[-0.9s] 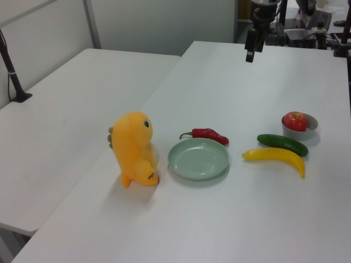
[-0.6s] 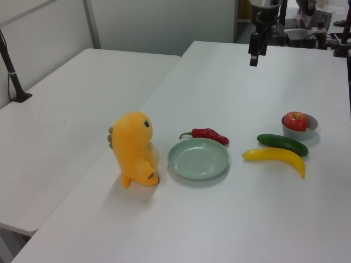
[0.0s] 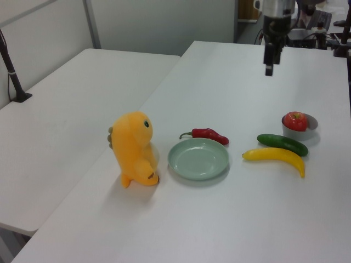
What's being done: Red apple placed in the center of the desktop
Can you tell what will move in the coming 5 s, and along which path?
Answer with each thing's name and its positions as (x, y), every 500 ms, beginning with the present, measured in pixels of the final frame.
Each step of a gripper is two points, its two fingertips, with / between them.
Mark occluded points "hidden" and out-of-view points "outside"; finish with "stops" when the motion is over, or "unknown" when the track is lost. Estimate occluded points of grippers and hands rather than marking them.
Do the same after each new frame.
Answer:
red apple: (295, 123) (295, 123) (295, 123) (295, 123) (295, 123) (295, 123) (296, 124) (306, 124) (309, 117) (296, 101) (282, 87)
gripper: (275, 64)/(268, 75) (300, 89)/(297, 103) (299, 98)/(299, 112) (301, 107)/(303, 121) (299, 110)/(301, 124) (299, 115)/(300, 126) (299, 115)/(300, 126) (312, 116)/(316, 127) (311, 107)/(316, 118) (297, 89)/(301, 100) (290, 81)/(293, 92)

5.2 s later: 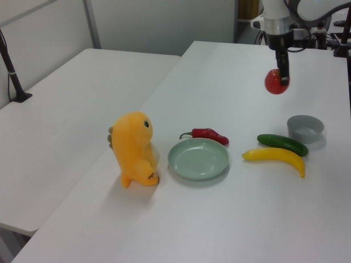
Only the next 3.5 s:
red apple: (277, 82) (255, 95) (247, 107) (245, 113) stops
gripper: (282, 74)/(284, 85) (257, 89)/(255, 99) (251, 101)/(250, 112) (251, 104)/(249, 116) (250, 99)/(247, 113) (261, 62)/(254, 73) (259, 44)/(247, 52) (258, 44)/(245, 51)

